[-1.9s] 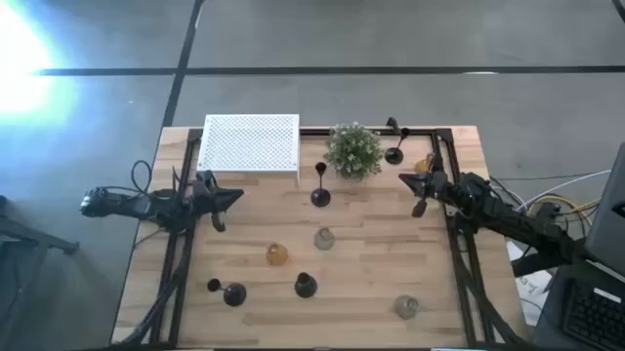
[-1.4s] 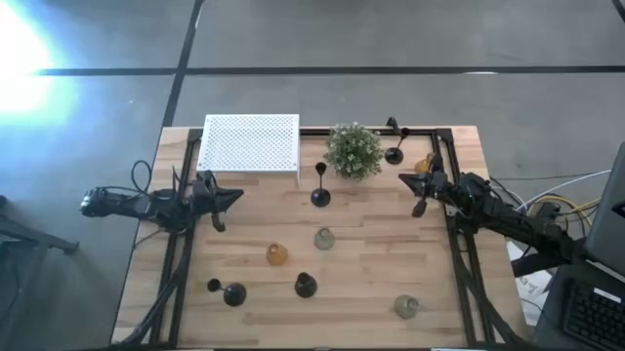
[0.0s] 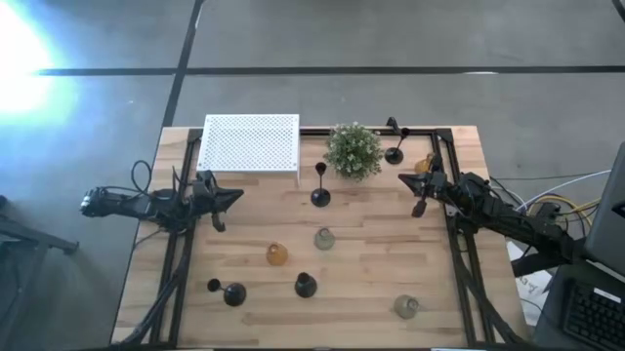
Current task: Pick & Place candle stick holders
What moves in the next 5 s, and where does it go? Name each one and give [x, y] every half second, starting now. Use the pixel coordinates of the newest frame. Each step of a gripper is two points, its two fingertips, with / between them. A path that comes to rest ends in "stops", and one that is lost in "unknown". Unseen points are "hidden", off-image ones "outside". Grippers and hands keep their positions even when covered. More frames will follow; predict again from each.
robot's left gripper: [245, 194]/[245, 195] [245, 194]/[245, 195] [245, 194]/[245, 195] [245, 194]/[245, 195] [245, 194]/[245, 195] [244, 192]/[244, 193] [232, 178]/[233, 179] [224, 167]/[224, 167] stops
robot's right gripper: [399, 175]/[399, 175] [490, 133]/[490, 133] [426, 132]/[426, 132] [396, 161]/[396, 161] [414, 181]/[414, 181] [424, 190]/[424, 190] [433, 180]/[433, 180] [431, 165]/[435, 164] [428, 158]/[440, 157] [429, 157]/[440, 156] [427, 159]/[433, 159]

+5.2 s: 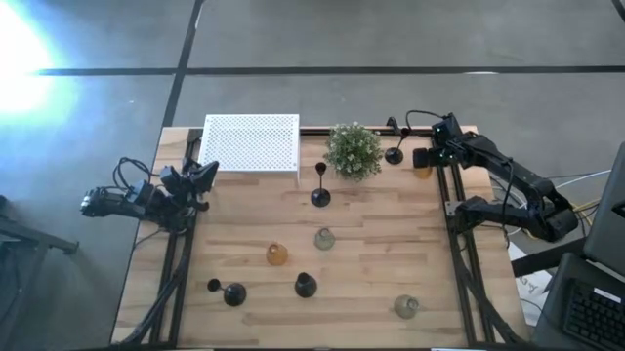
amber glass holder: [425, 167] [431, 144] [437, 122] [442, 99] [372, 120] [323, 143] [306, 160] [303, 169] stops
robot's left gripper: [223, 165]/[223, 166] [223, 166]/[223, 166] [223, 165]/[223, 165] [222, 163]/[222, 163] [223, 155]/[227, 161] [233, 150]/[240, 163] [260, 161]/[264, 176] [285, 161]/[286, 177] [296, 158]/[297, 174] [309, 162]/[309, 177] [315, 162]/[315, 177]
robot's right gripper: [430, 159]/[432, 158] [444, 156]/[444, 156] [444, 150]/[444, 150] [450, 99]/[450, 99] [382, 113]/[382, 113] [338, 135]/[338, 135] [321, 152]/[321, 152] [318, 158]/[318, 157] stops

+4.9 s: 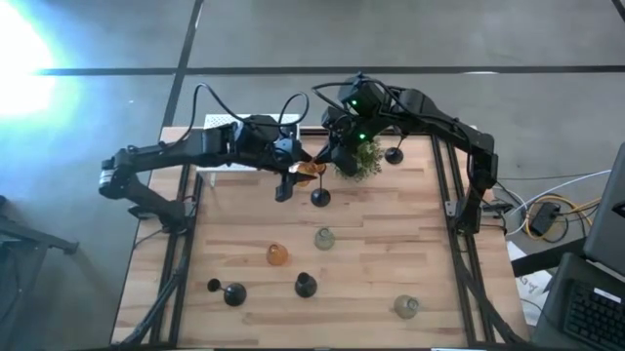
amber glass holder: [306, 173] [306, 173] [307, 174] [296, 159] [285, 144] [274, 129] [281, 122] [286, 117] stops
robot's left gripper: [315, 162]/[314, 177] [315, 164]/[315, 174] [315, 164]/[315, 174] [307, 152]/[308, 162] [280, 120]/[284, 129] [275, 114]/[279, 120] [284, 106]/[289, 111] [286, 105]/[291, 109] [282, 106]/[288, 109] stops
robot's right gripper: [318, 161]/[318, 161] [316, 163]/[316, 163] [316, 163]/[317, 161] [333, 168]/[335, 160] [367, 136]/[373, 129] [387, 144]/[393, 140] [391, 149]/[395, 147] stops

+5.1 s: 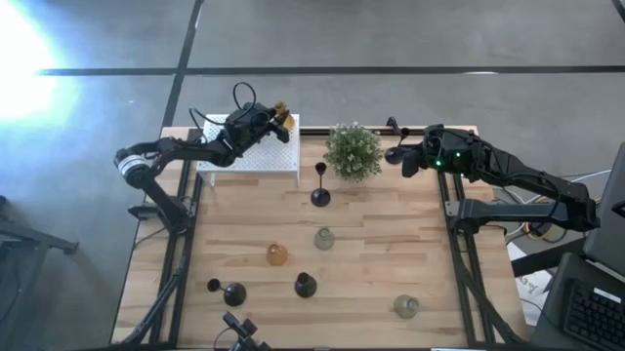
robot's left gripper: [283, 110]/[289, 114] [281, 113]/[289, 118] [277, 114]/[288, 120] [276, 110]/[288, 118] [269, 112]/[282, 121] [257, 121]/[268, 131] [240, 134]/[246, 148] [225, 137]/[227, 149] [228, 151]/[226, 163] [233, 168]/[231, 170] [241, 169]/[241, 169]
robot's right gripper: [394, 148]/[397, 146] [394, 147]/[397, 146] [394, 148]/[397, 146] [394, 147]/[397, 146] [394, 148]/[397, 146] [394, 148]/[397, 147] [390, 156]/[393, 153] [397, 166]/[397, 165] [421, 167]/[422, 166] [429, 159]/[429, 158] [418, 154]/[418, 154]

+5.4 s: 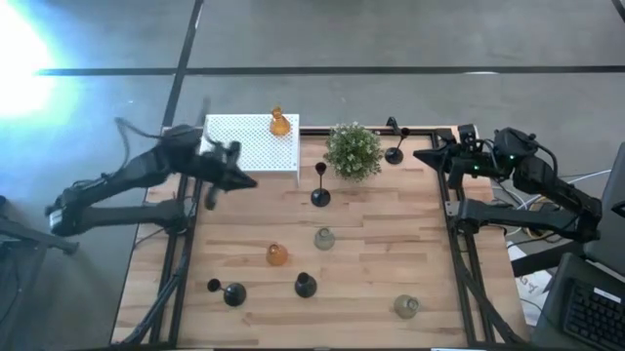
robot's left gripper: [261, 185]/[261, 185] [282, 191]/[282, 191] [296, 203]/[296, 203] [303, 207]/[303, 207] [314, 211]/[314, 213] [305, 217]/[303, 227] [310, 221]/[303, 238] [320, 229]/[311, 245] [326, 228]/[317, 244] [322, 224]/[314, 240] [316, 224]/[307, 239]

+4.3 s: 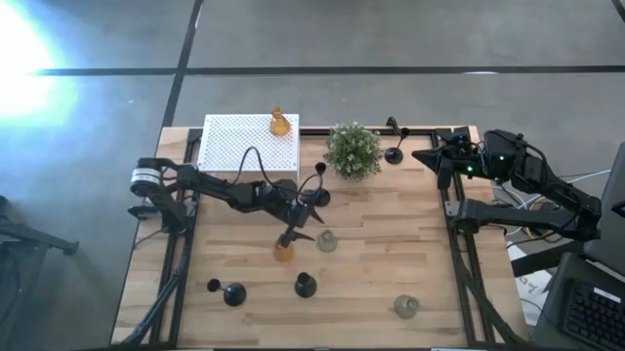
gray-green glass holder: [327, 241] [327, 241] [327, 241] [327, 241] [329, 245] [330, 249] [330, 250] [330, 250] [329, 244] [322, 216] [294, 187]
robot's left gripper: [324, 223]/[316, 240] [315, 224]/[307, 240] [321, 214]/[312, 230] [327, 217]/[317, 232] [330, 231]/[320, 244] [335, 237]/[324, 250] [340, 243]/[329, 255] [340, 246]/[332, 254] [339, 242]/[332, 250] [333, 215]/[328, 225] [298, 182]/[296, 193]
robot's right gripper: [412, 153]/[412, 153] [412, 153]/[412, 153] [412, 152]/[412, 152] [413, 152]/[413, 152] [413, 152]/[413, 152] [421, 145]/[421, 145] [454, 120]/[454, 120] stops

